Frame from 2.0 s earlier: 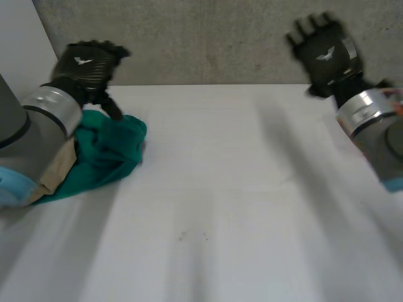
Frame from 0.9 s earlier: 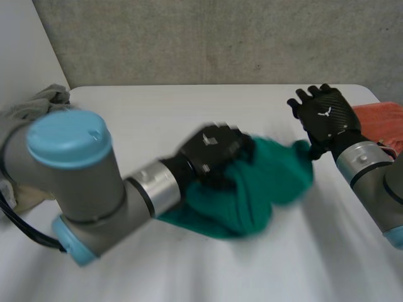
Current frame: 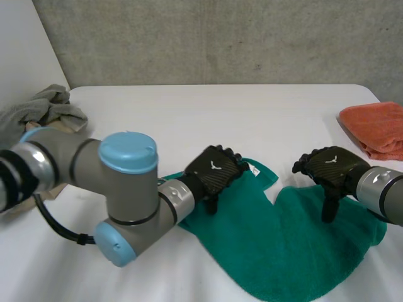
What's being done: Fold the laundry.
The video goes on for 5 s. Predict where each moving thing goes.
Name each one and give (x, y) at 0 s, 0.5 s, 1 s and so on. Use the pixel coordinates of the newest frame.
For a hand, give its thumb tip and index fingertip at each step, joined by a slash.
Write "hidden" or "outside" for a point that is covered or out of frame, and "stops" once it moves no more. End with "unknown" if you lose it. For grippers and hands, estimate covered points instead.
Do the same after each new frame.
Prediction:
green towel: (271, 226) (276, 217) (249, 197) (222, 176) (222, 176) (221, 176) (219, 168) (230, 122) (237, 103) (238, 127) (239, 151)
left robot hand: (212, 211)/(247, 167) (225, 182)/(244, 160) (195, 195)/(213, 158) (164, 207)/(183, 156) (137, 175)/(148, 136) (131, 164)/(141, 140) (116, 140)/(125, 115) (123, 119)/(132, 92) (127, 112)/(136, 84) (125, 126)/(134, 99) (124, 141)/(133, 114)
right robot hand: (327, 219)/(295, 170) (303, 195)/(290, 171) (297, 193)/(279, 165) (290, 192)/(268, 160) (289, 196)/(268, 163) (299, 195)/(276, 164) (330, 190)/(301, 161) (322, 140)/(303, 112) (321, 122)/(308, 95) (331, 151)/(320, 126) (341, 180)/(331, 158)

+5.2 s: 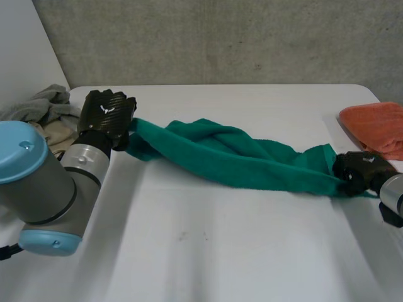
green towel: (239, 160) (245, 176) (240, 123) (225, 72) (231, 152) (244, 174) (245, 169) (248, 171) (252, 171) (256, 171) (259, 173)
left robot hand: (123, 147)/(133, 120) (118, 144)/(129, 119) (104, 90)/(112, 71) (100, 72)/(106, 55) (120, 165)/(128, 140) (124, 162)/(133, 138) (136, 159)/(145, 126) (142, 168)/(153, 124) (141, 171)/(152, 125) (139, 174)/(151, 125) (131, 174)/(143, 121)
right robot hand: (345, 191)/(336, 171) (351, 162)/(334, 140) (364, 93)/(349, 74) (361, 72)/(351, 54) (344, 162)/(328, 137) (355, 162)/(340, 139) (348, 176)/(333, 143) (353, 201)/(335, 157) (370, 195)/(353, 158) (387, 189)/(370, 158) (373, 162)/(355, 135)

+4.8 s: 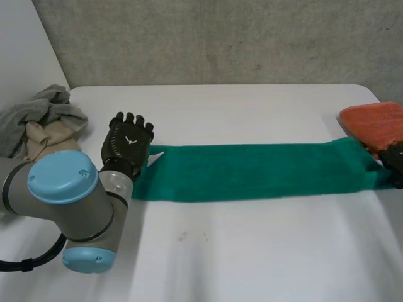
green towel: (258, 171) (259, 175) (245, 175) (231, 176) (229, 178) (234, 180) (234, 183) (225, 184) (212, 185) stops
left robot hand: (139, 176)/(150, 126) (121, 170)/(133, 113) (152, 177)/(168, 123) (184, 185)/(204, 133) (196, 185)/(215, 135) (194, 180)/(210, 132) (183, 177)/(196, 128) (158, 177)/(168, 120) (161, 161)/(171, 100) (185, 206)/(200, 154) (188, 195)/(216, 138)
right robot hand: (397, 186)/(380, 159) (337, 128)/(317, 99) (313, 162)/(294, 127) (290, 196)/(271, 154) (287, 211)/(268, 169) (298, 213)/(279, 177) (296, 203)/(276, 172) (276, 176)/(254, 148) (224, 181)/(200, 125) (242, 198)/(230, 154) (238, 209)/(218, 162)

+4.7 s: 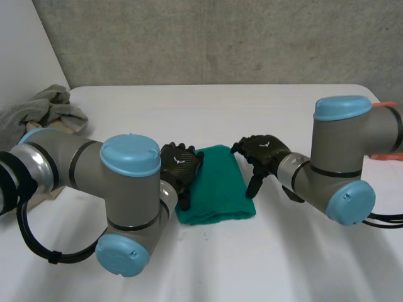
green towel: (213, 186) (210, 185) (206, 181) (216, 163) (271, 132) (357, 63) (381, 96) (384, 122) stops
grey towel: (35, 124) (35, 124) (35, 124) (35, 124) (35, 124) (35, 124) (35, 124) (35, 124) (35, 124) (50, 111) (77, 89)
left robot hand: (185, 208)/(201, 154) (190, 187)/(225, 127) (191, 179)/(234, 115) (190, 179)/(233, 115) (190, 179)/(233, 115) (192, 178)/(233, 113) (192, 179)/(233, 114) (192, 172)/(231, 105) (96, 152)/(120, 93) (47, 108)/(58, 66) (71, 53)/(77, 25)
right robot hand: (249, 195)/(232, 150) (230, 218)/(209, 169) (221, 216)/(199, 168) (234, 182)/(215, 146) (289, 141)/(274, 113) (381, 77)/(375, 44) outside outside (298, 169)/(275, 113) (299, 173)/(276, 117) (300, 179)/(276, 125)

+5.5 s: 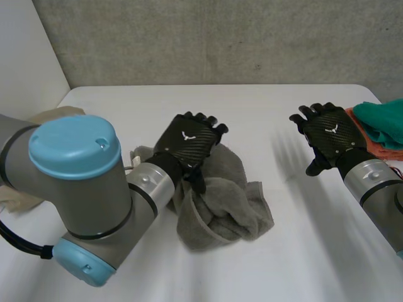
grey towel: (207, 192) (207, 192) (203, 192) (215, 96) (212, 146) (211, 164) (211, 164) (211, 159) (211, 151) (209, 145) (199, 148)
left robot hand: (200, 191)/(225, 129) (173, 226)/(178, 169) (194, 219)/(195, 194) (156, 76)/(163, 53) (158, 162)/(170, 131) (142, 233)/(153, 184) (133, 230)/(139, 193) (128, 189)/(132, 160) (123, 132)/(127, 104) (116, 90)/(119, 64) (97, 109)/(100, 83)
right robot hand: (309, 172)/(292, 118) (279, 218)/(256, 165) (254, 228)/(242, 195) (278, 86)/(264, 51) (265, 167)/(246, 134) (257, 191)/(243, 164) (256, 192)/(244, 166) (252, 196)/(242, 164) (243, 203)/(238, 160) (246, 203)/(244, 157) (292, 177)/(289, 154)

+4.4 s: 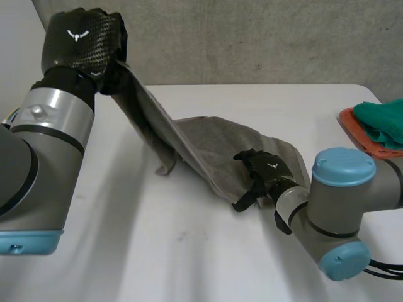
grey towel: (211, 145) (201, 148) (209, 164) (226, 133) (223, 78) (230, 138) (233, 155) (236, 171) (239, 187) stops
left robot hand: (120, 87)/(123, 60) (101, 105)/(104, 79) (101, 146)/(106, 121) (107, 123)/(113, 101) (96, 55)/(99, 36) (111, 138)/(114, 113) (107, 157)/(113, 132) (102, 177)/(113, 150) (98, 196)/(112, 169) (99, 199)/(115, 171) (101, 202)/(117, 174)
right robot hand: (237, 208)/(236, 157) (283, 182)/(280, 155) (321, 178)/(308, 159) (342, 126)/(323, 104) (338, 67)/(333, 43) (310, 176)/(305, 138) (333, 187)/(320, 153) (356, 198)/(336, 169) (380, 209)/(352, 184) (384, 213)/(356, 187) (389, 216)/(360, 190)

